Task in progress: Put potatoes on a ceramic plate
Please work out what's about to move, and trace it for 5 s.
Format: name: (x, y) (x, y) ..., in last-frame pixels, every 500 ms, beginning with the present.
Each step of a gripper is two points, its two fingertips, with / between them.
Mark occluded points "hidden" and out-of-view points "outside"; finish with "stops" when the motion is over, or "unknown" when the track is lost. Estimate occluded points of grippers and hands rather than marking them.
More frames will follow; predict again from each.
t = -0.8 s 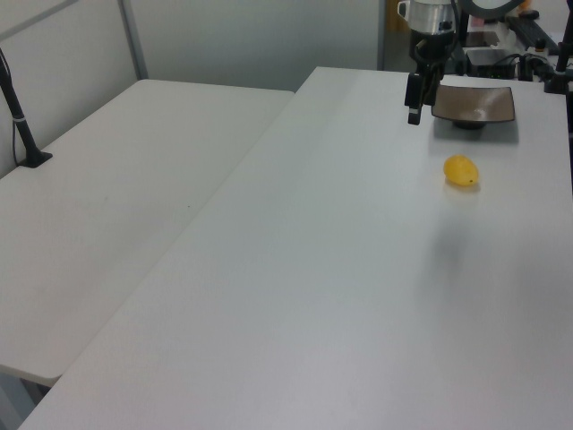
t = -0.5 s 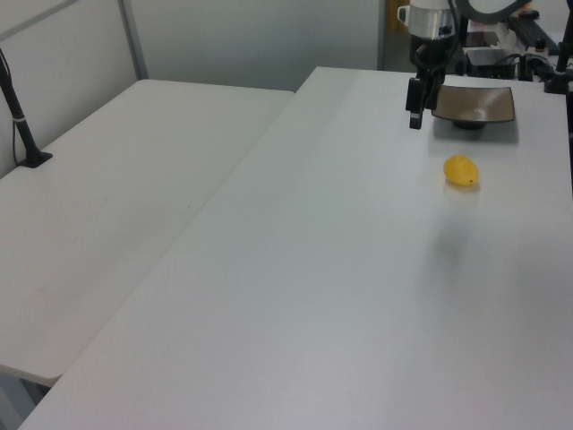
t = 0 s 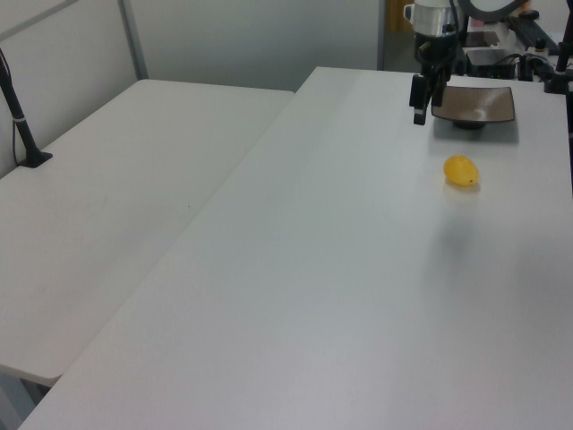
yellow potato: (461, 170) (461, 170) (461, 170) (461, 170) (465, 169) (462, 161) (457, 138) (455, 97) (459, 76) (462, 89) (474, 104)
gripper: (436, 108)/(420, 125) (458, 95)/(434, 109) (478, 98)/(449, 110) (481, 139)/(450, 150) (478, 164)/(449, 176) (473, 168)/(453, 177) (457, 133)/(435, 139) (458, 98)/(439, 105) (457, 62)/(443, 72) (463, 74)/(454, 93) (464, 70)/(452, 94)

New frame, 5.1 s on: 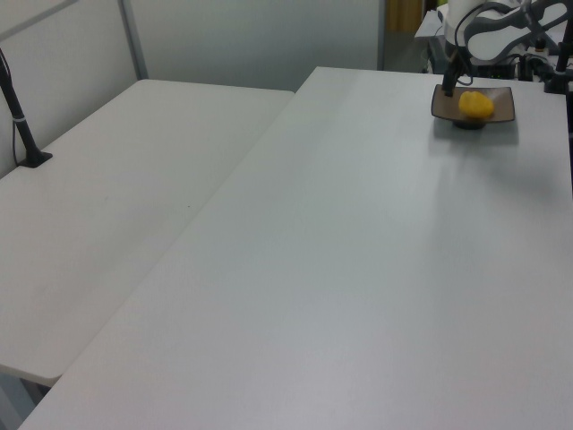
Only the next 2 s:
gripper: (462, 71)/(450, 95) (459, 91)/(440, 109) (439, 103)/(416, 119) (441, 114)/(427, 132) (440, 113)/(430, 132)

